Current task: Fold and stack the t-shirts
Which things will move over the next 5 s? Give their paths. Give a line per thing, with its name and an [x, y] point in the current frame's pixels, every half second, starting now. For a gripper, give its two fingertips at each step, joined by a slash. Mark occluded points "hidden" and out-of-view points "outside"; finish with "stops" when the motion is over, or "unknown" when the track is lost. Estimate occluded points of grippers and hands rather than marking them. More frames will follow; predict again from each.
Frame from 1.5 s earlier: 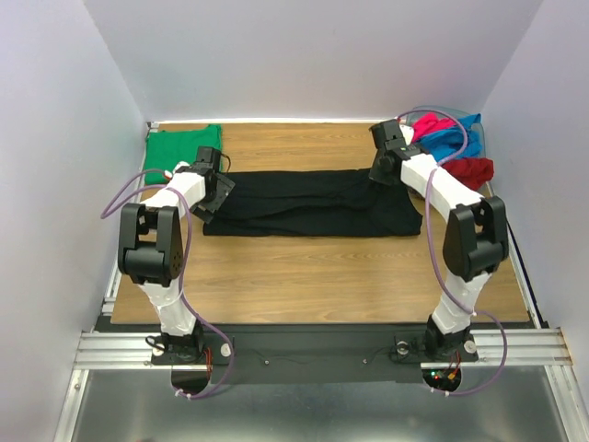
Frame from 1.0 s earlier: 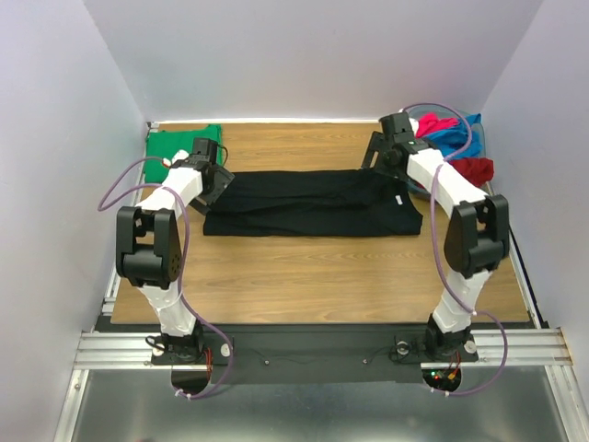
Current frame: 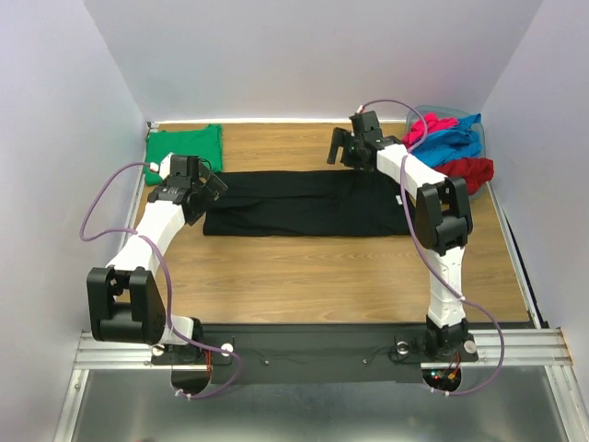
black t-shirt: [312, 203] [312, 203] [312, 203] [312, 203] [305, 197] [294, 202] [307, 224] stops
robot's left gripper: [202, 213]/[224, 191] [231, 209]/[254, 193] [226, 184]/[249, 168] [226, 194]/[252, 179] [242, 210]/[267, 198] [272, 248]/[297, 237] [321, 273]/[348, 265] [308, 275]/[338, 269] [244, 283]/[271, 267] [232, 280]/[259, 264] [241, 284]/[268, 270]
robot's right gripper: [330, 160]/[356, 166] [358, 182]/[386, 189] [369, 199]/[399, 207] [370, 203]/[399, 210] [356, 200]/[384, 204] [319, 165]/[343, 161] [295, 159]/[316, 148] [306, 127]/[333, 120] [297, 274]/[320, 266] [285, 309]/[308, 296] [283, 308]/[306, 294]

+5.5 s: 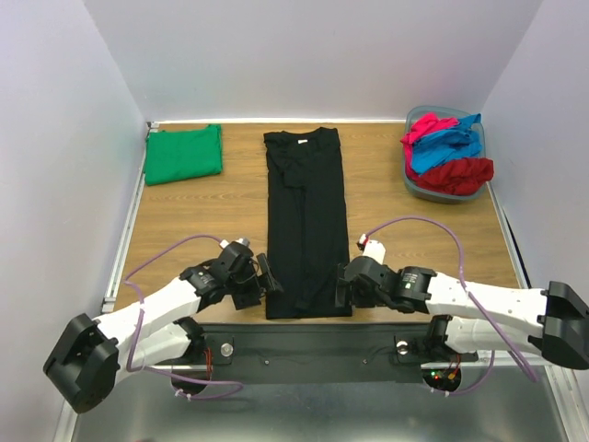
black t-shirt: [307, 224] [307, 224] [309, 215] [311, 205] [311, 193] [312, 186] [312, 178] stops
robot's left gripper: [258, 302]/[282, 291] [274, 306]/[274, 305] [272, 310]/[272, 310] [282, 279]/[282, 279] [287, 227]/[287, 227] [286, 200]/[286, 200] [285, 184]/[285, 184] [267, 188]/[292, 177] [241, 221]/[268, 208] [228, 237]/[254, 221] [244, 243]/[270, 229]
robot's right gripper: [333, 297]/[362, 296] [346, 306]/[355, 306] [352, 313]/[352, 313] [349, 275]/[349, 275] [350, 224]/[350, 224] [349, 196]/[349, 196] [346, 183]/[346, 183] [329, 176]/[355, 181] [295, 199]/[321, 193] [295, 162]/[323, 159] [327, 183]/[356, 185]

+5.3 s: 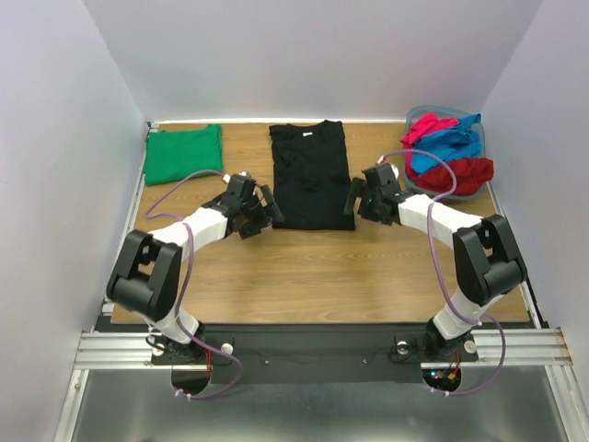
black t-shirt: [312, 177] [312, 177] [314, 190] [312, 198] [309, 204] [304, 203] [299, 194] [296, 190] stops
robot's left gripper: [260, 230]/[284, 219] [277, 221]/[284, 217] [279, 229]/[279, 229] [291, 274]/[291, 274] [288, 234]/[288, 234] [265, 201]/[265, 201] [263, 177]/[263, 177] [260, 176]/[260, 176] [246, 187]/[271, 173] [269, 182]/[293, 170] [257, 180]/[281, 168]
robot's right gripper: [348, 209]/[375, 216] [344, 221]/[357, 225] [349, 236]/[350, 236] [363, 262]/[364, 262] [363, 212]/[363, 213] [339, 172]/[340, 172] [334, 159]/[335, 159] [322, 154]/[324, 155] [319, 161]/[340, 167] [313, 191]/[329, 197] [311, 200]/[327, 206]

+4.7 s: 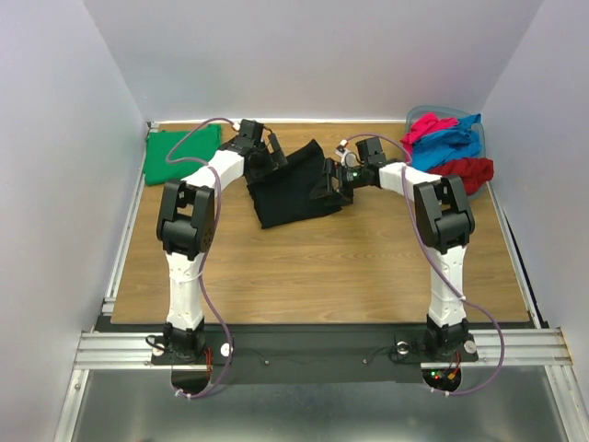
black t-shirt: [294, 187] [293, 190] [293, 196] [294, 197] [294, 197] [294, 197] [294, 197] [282, 187] [269, 176] [246, 157] [224, 145]
robot's left gripper: [263, 177]/[287, 166] [258, 188]/[281, 176] [247, 165]/[275, 153] [268, 204]/[293, 193] [268, 221]/[293, 210] [243, 204]/[270, 192] [244, 206]/[269, 194] [263, 189]/[264, 189] [245, 158]/[246, 158] [214, 127]/[215, 128] [195, 107]/[197, 108]
robot's right gripper: [310, 198]/[326, 204] [315, 216]/[333, 220] [310, 195]/[331, 195] [280, 159]/[297, 163] [285, 161]/[300, 166] [331, 182]/[352, 182] [354, 225]/[376, 229] [354, 227]/[377, 232] [355, 228]/[380, 231] [352, 231]/[377, 234] [348, 229]/[373, 231]

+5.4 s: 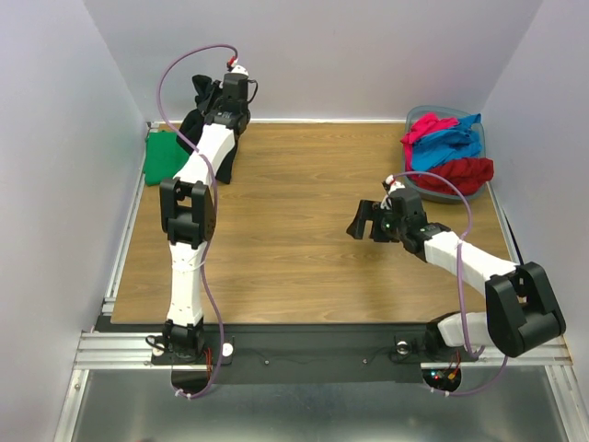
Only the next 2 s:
black t-shirt: [208, 136] [204, 131] [197, 130] [193, 139] [188, 148]
robot's left gripper: [199, 105]/[201, 106] [194, 96]/[196, 97] [180, 98]/[182, 99] [153, 117]/[179, 122] [199, 112]/[233, 106]

